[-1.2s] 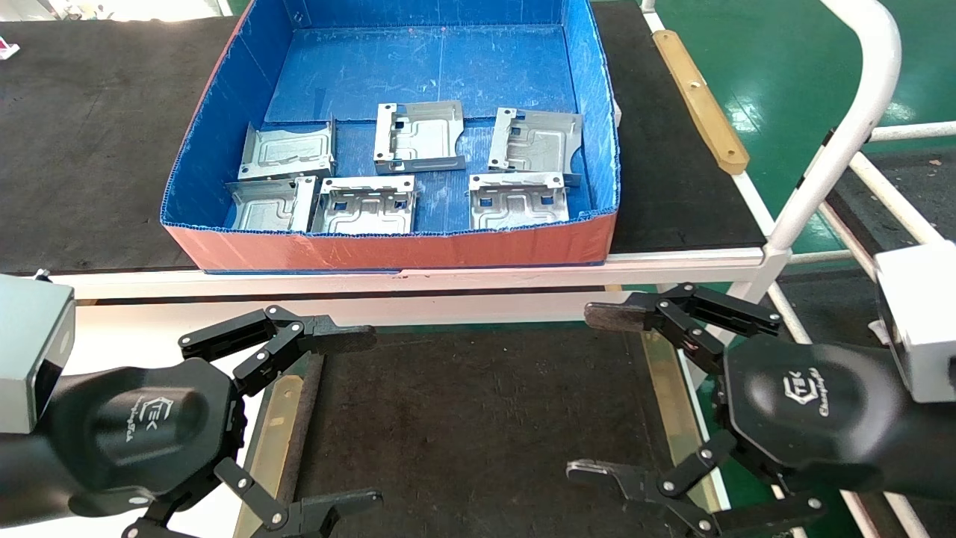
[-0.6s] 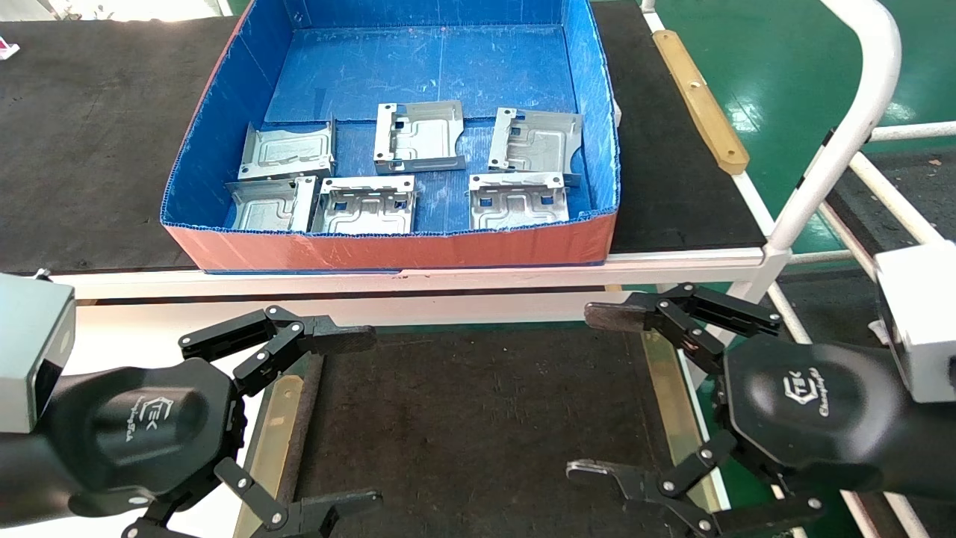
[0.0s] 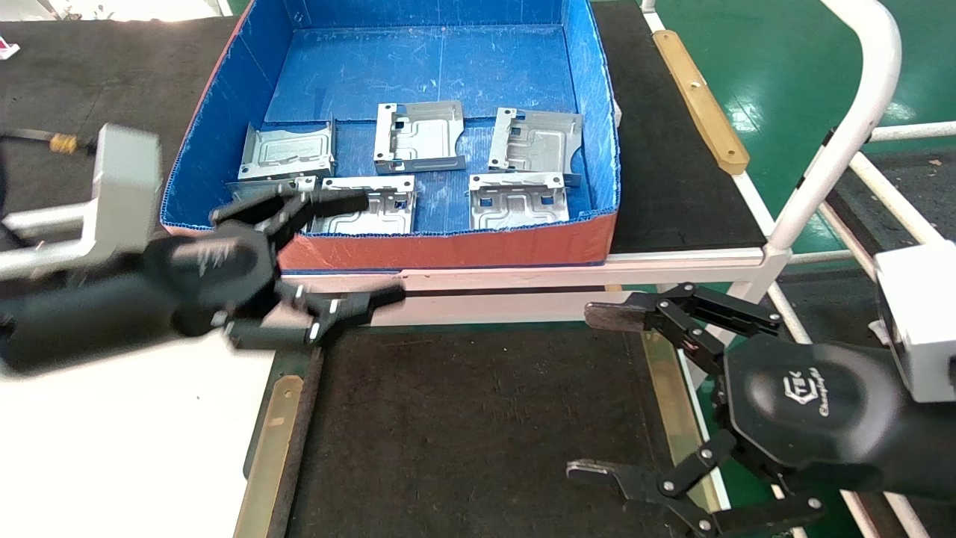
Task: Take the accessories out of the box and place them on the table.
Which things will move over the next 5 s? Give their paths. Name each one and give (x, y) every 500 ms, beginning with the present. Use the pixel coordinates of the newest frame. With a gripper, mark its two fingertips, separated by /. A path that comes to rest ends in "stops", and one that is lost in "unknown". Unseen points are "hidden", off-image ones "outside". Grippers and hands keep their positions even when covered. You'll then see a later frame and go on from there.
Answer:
silver metal bracket: (418, 136) (418, 136) (418, 136) (418, 136) (418, 136) (418, 136) (418, 136) (418, 136) (426, 142) (444, 87) (462, 83)
robot's left gripper: (390, 273)/(360, 201) (431, 170)/(389, 119) (428, 125)/(380, 90) (409, 115)/(360, 86) (407, 125)/(358, 96) (402, 132)/(353, 104) (401, 130)/(354, 104) (399, 127)/(363, 107) (392, 118)/(377, 109) (392, 58)/(384, 53) (424, 15)/(416, 4)
robot's right gripper: (614, 447)/(618, 330) (614, 447)/(618, 330) (614, 447)/(618, 330) (614, 447)/(618, 330) (614, 447)/(618, 330) (614, 447)/(618, 330) (610, 441)/(615, 333) (598, 419)/(603, 347) (592, 393)/(594, 367) (591, 383)/(592, 376) (591, 383)/(592, 377)

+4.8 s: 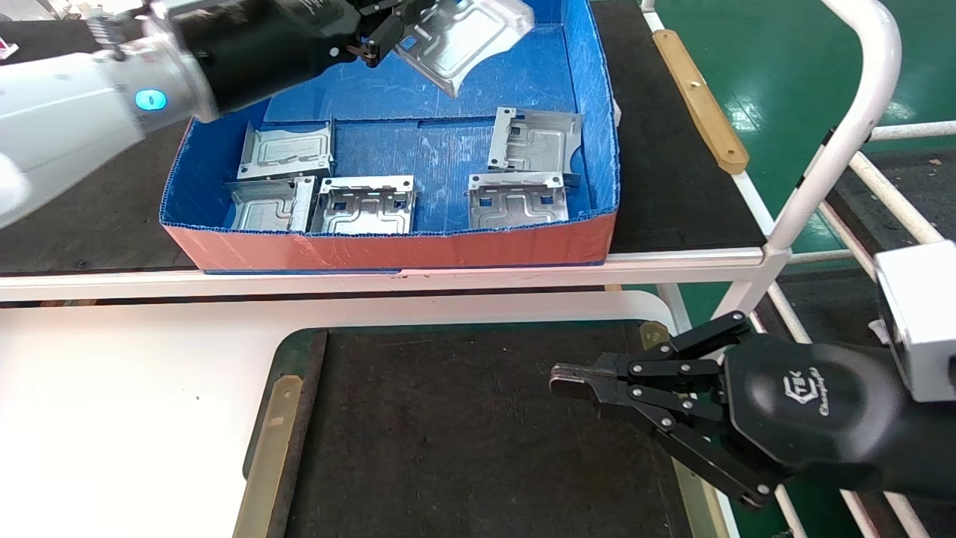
silver metal bracket: (460, 31) (465, 161) (423, 378) (464, 440) (504, 455) (543, 438) (571, 435) (591, 435) (599, 430) stops
robot's left gripper: (411, 8)/(403, 0) (422, 84)/(416, 71) (404, 270)/(401, 254) (441, 375)/(440, 360) (516, 395)/(515, 382) (546, 395)/(544, 384) (552, 382)/(551, 373) (574, 390)/(573, 381) (581, 385)/(580, 376) (582, 385)/(581, 374) (577, 385)/(569, 354)
robot's right gripper: (591, 383)/(592, 377) (591, 383)/(592, 377) (591, 383)/(592, 377) (591, 385)/(592, 375) (593, 403)/(596, 359) (603, 430)/(608, 339) (613, 445)/(617, 331) stops

